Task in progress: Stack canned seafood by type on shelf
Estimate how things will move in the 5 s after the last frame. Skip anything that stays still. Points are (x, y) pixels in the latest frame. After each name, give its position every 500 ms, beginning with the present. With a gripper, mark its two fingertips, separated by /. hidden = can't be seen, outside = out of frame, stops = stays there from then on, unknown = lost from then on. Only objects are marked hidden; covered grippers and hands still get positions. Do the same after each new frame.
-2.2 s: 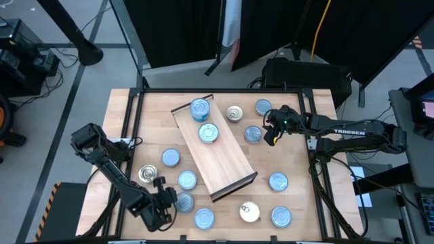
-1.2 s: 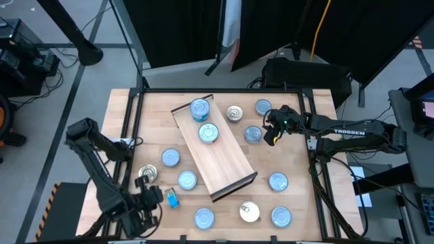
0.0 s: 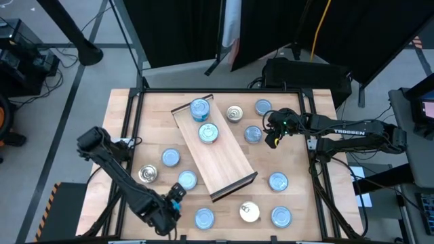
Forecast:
blue-labelled can: (174, 203) (174, 204) hidden hidden (170, 68) (194, 83) (202, 97) (201, 106) stops
robot's left gripper: (179, 199)/(169, 209) (179, 198)/(171, 204) (180, 194)/(177, 201) (182, 145)/(182, 154) (158, 61)/(165, 65) (190, 79)/(195, 83) (199, 93)/(202, 96) (200, 101)/(202, 104) (195, 98)/(197, 100) (195, 95)/(198, 98) (193, 92)/(198, 97)
robot's right gripper: (263, 130)/(266, 126) (263, 130)/(266, 126) (256, 127)/(258, 121) (259, 109)/(261, 102) (262, 97)/(265, 90) (258, 101)/(260, 95) (254, 109)/(256, 103) stops

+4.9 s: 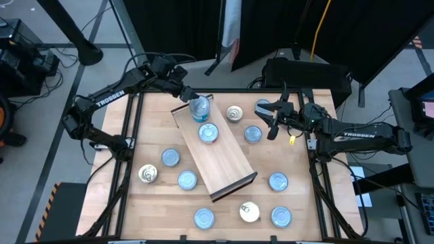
robot's left gripper: (193, 93)/(198, 97) (182, 89)/(186, 96) (185, 125)/(187, 135) (182, 137)/(185, 149) (183, 144)/(185, 157) stops
robot's right gripper: (255, 111)/(257, 105) (260, 113)/(263, 108) (269, 130)/(271, 125) (270, 133)/(272, 129) (262, 135)/(263, 135) (259, 136)/(259, 136) (261, 138)/(261, 138) (267, 138)/(267, 138) (262, 134)/(264, 128) (249, 138)/(250, 124) (246, 138)/(248, 126)

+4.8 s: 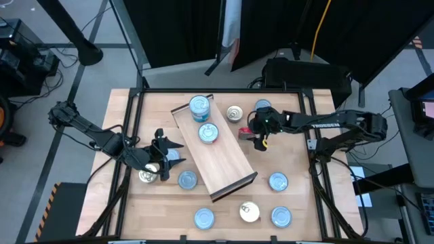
red-labelled can: (247, 134) (246, 133) (247, 126) (244, 114) (229, 115) (215, 128) (212, 130) stops
robot's right gripper: (246, 138)/(247, 125) (247, 137)/(248, 128) (251, 132)/(251, 127) (250, 109)/(251, 105) (226, 118)/(226, 115) (216, 133)/(217, 130) (215, 132)/(217, 128) (215, 136)/(217, 127) (217, 144)/(217, 132) (220, 145)/(219, 131) (222, 146)/(220, 131)

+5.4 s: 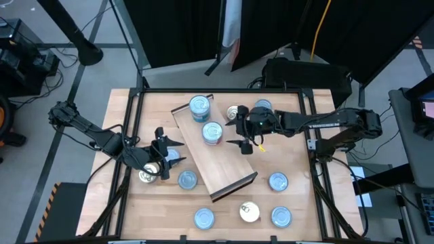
red-labelled can: (278, 182) (278, 182) (278, 182) (276, 182) (277, 182) (278, 180) hidden hidden (269, 158) (268, 155) (267, 153)
robot's right gripper: (226, 141)/(225, 126) (261, 157)/(262, 143) (280, 177)/(282, 172) (279, 173)/(279, 173) (279, 173)/(279, 173) (279, 170)/(279, 170) (280, 167)/(280, 167) (278, 164)/(278, 164) (283, 149)/(284, 148) (267, 154)/(278, 144) (264, 155)/(276, 144)

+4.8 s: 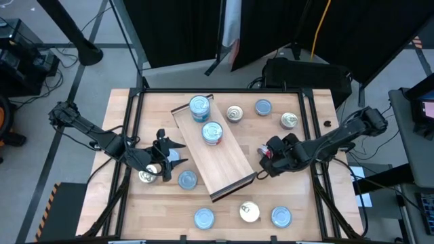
red-labelled can: (267, 153) (267, 153) (267, 152) (254, 145) (231, 135) (219, 129) (216, 130) stops
robot's right gripper: (264, 154)/(276, 143) (265, 156)/(275, 147) (266, 155)/(269, 151) (258, 145)/(261, 140) (233, 135)/(234, 128) (222, 130)/(221, 124) (220, 131)/(219, 124) (215, 135)/(214, 123) (214, 140)/(212, 126) (212, 139)/(211, 124) (215, 142)/(214, 128)

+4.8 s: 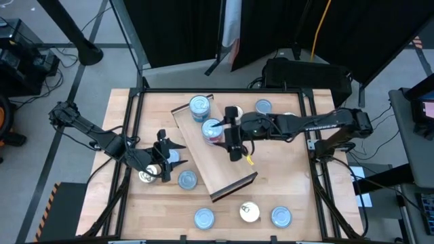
robot's left gripper: (186, 147)/(188, 160) (186, 147)/(188, 160) (186, 148)/(188, 160) (182, 173)/(182, 184) (179, 193)/(181, 203) (183, 194)/(184, 199) (166, 182)/(167, 184) (152, 184)/(153, 185) (151, 178)/(153, 179) (153, 180)/(154, 181) (167, 176)/(168, 178)
robot's right gripper: (213, 142)/(212, 127) (215, 138)/(215, 124) (222, 139)/(223, 123) (258, 156)/(260, 142) (266, 148)/(270, 135) (267, 143)/(272, 130) (269, 138)/(274, 125) (269, 134)/(275, 121) stops

